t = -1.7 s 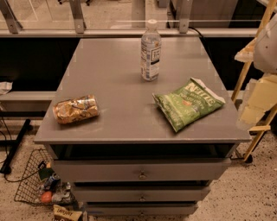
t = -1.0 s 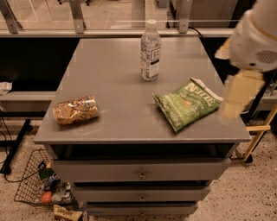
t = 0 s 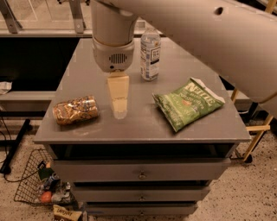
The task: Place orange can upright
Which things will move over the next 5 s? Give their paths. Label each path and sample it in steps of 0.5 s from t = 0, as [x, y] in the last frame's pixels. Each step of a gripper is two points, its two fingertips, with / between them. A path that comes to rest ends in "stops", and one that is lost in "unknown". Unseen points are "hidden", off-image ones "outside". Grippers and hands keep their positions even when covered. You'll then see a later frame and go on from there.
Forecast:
orange can: [76, 110] [76, 110] [76, 110] [76, 110] [76, 110] [77, 109] [78, 107] [80, 104] [81, 103] [83, 101] [87, 92]
robot gripper: [120, 117]/[117, 78] [106, 116]/[102, 77] [93, 115]/[88, 76] [83, 120]/[80, 81] [73, 125]/[71, 86] [67, 127]/[66, 91] [68, 123]/[67, 93] [69, 121]/[69, 95] [71, 119]/[70, 94] [73, 117]/[72, 91] [77, 108]/[76, 83]

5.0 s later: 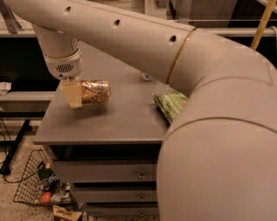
orange can: [87, 92] [93, 81] [94, 77] [92, 77] [93, 79] [94, 79] [95, 80] [95, 81] [93, 82] [92, 85] [92, 88]
robot gripper: [77, 108]/[76, 83] [81, 94]/[79, 69] [81, 88]/[79, 63] [79, 87]/[78, 62] [78, 87]/[78, 62] [77, 84]/[79, 59] [78, 81]/[83, 58] [79, 80]/[86, 59] [76, 80]/[83, 60] [75, 84]/[82, 64] [75, 87]/[83, 66]

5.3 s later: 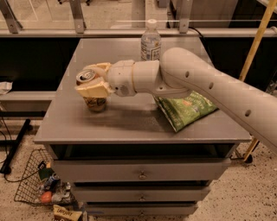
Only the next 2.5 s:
robot gripper: [75, 88]/[84, 68] [74, 89]/[83, 68] [72, 92]/[82, 69] [74, 95]/[86, 67] [84, 96]/[100, 59] [94, 97]/[114, 51]

